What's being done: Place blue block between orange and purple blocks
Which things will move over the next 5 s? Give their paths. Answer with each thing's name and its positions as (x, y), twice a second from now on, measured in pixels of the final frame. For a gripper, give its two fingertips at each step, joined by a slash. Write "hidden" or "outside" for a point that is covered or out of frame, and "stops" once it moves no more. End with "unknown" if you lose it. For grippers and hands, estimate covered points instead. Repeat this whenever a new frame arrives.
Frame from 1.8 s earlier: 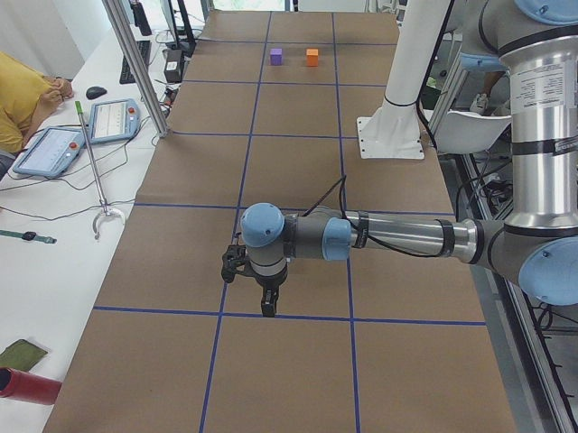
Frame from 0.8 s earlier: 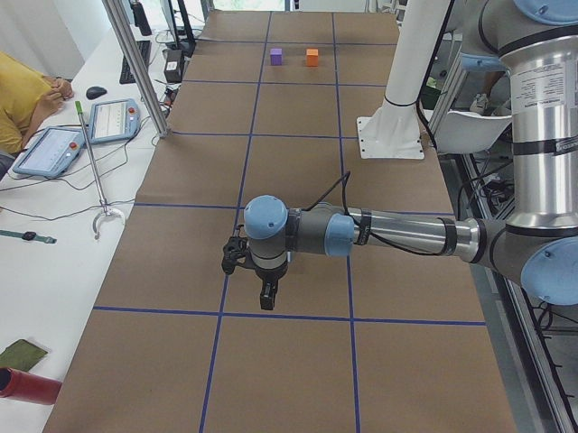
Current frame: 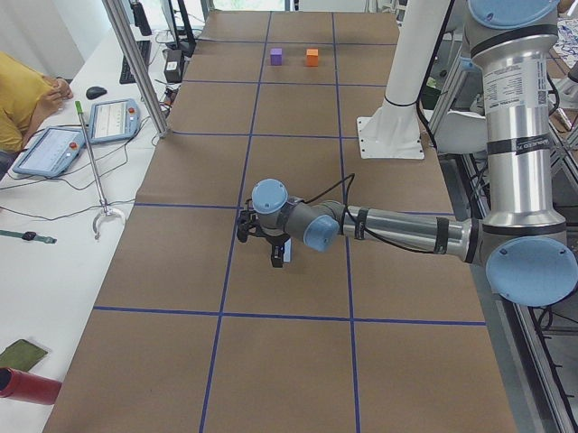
light blue block: (281, 250) (281, 250) (281, 249) (281, 246) (282, 243) (285, 195) (288, 155) (291, 124) (293, 106) stops
robot's left gripper: (280, 263)/(283, 236) (281, 258)/(283, 234) (281, 259)/(283, 236) (278, 261)/(281, 239) (279, 257)/(280, 243) (278, 206)/(278, 194) (288, 158)/(288, 148) (286, 126)/(286, 118) (292, 109)/(292, 102) (295, 108)/(295, 101) (296, 107)/(295, 95)
robot's right gripper: (298, 9)/(297, 3) (297, 11)/(296, 5) (297, 12)/(296, 6) (297, 13)/(295, 7) (295, 13)/(293, 8) (296, 13)/(294, 9) (296, 13)/(293, 9) (296, 14)/(294, 11) stops

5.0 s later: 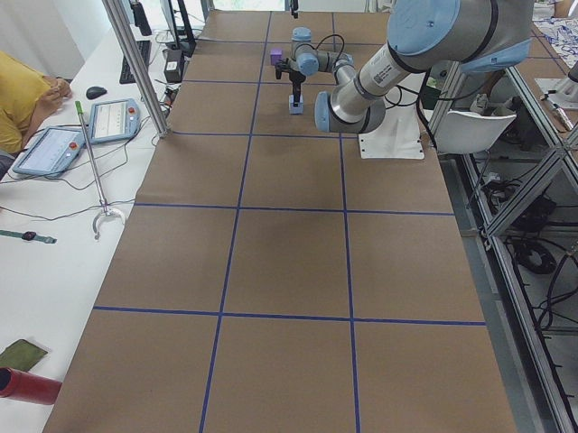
robot's left gripper: (296, 106)/(295, 94) (292, 85)/(291, 71) (284, 101)/(283, 85) (279, 121)/(279, 104) stops
robot's right gripper: (296, 17)/(294, 14) (291, 19)/(288, 15) (284, 36)/(283, 29) (290, 77)/(288, 67) (290, 96)/(290, 87) (292, 104)/(292, 94) (294, 108)/(294, 97) (295, 112)/(295, 102) (294, 105)/(294, 99) (290, 64)/(291, 59) (294, 49)/(296, 44)

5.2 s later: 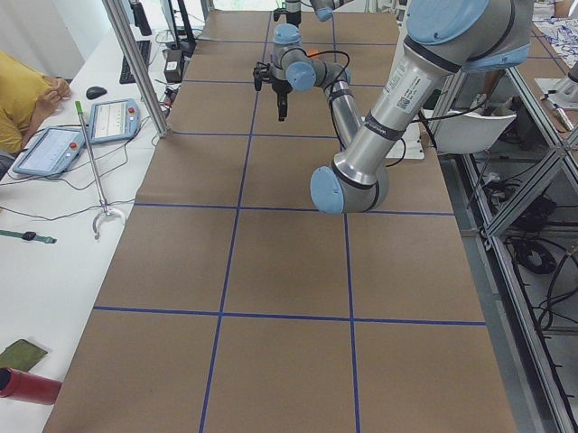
robot's left gripper: (281, 121)/(280, 104) (281, 121)/(280, 104) (281, 121)/(280, 104) (281, 120)/(280, 104) (281, 120)/(280, 103) (281, 120)/(280, 103) (281, 120)/(280, 103) (282, 120)/(280, 103) (282, 120)/(280, 103) (280, 120)/(279, 104) (272, 149)/(274, 132)
robot's right gripper: (295, 49)/(296, 45) (294, 53)/(295, 49) (295, 58)/(296, 53) (294, 61)/(294, 56) (293, 61)/(293, 56) (292, 61)/(293, 56) (292, 62)/(293, 56) (292, 62)/(293, 55) (292, 58)/(292, 50) (292, 39)/(293, 32) (289, 17)/(290, 12)

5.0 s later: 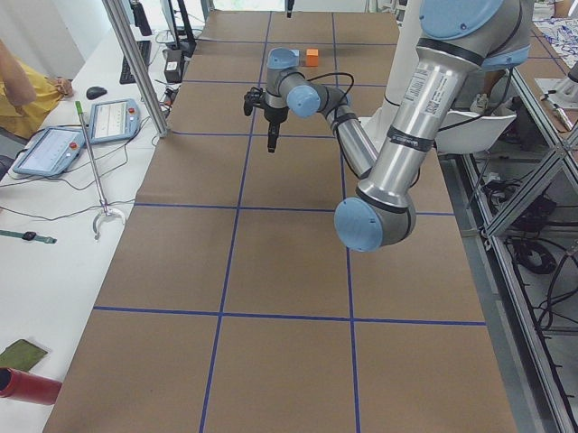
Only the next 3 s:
robot's left gripper: (271, 152)/(274, 135) (252, 206)/(263, 186) (243, 239)/(257, 216) (253, 257)/(266, 233) (249, 277)/(263, 251) (251, 297)/(263, 268) (251, 295)/(261, 265)
robot's right gripper: (289, 16)/(290, 11) (283, 3)/outside outside (285, 1)/outside (285, 4)/outside stops

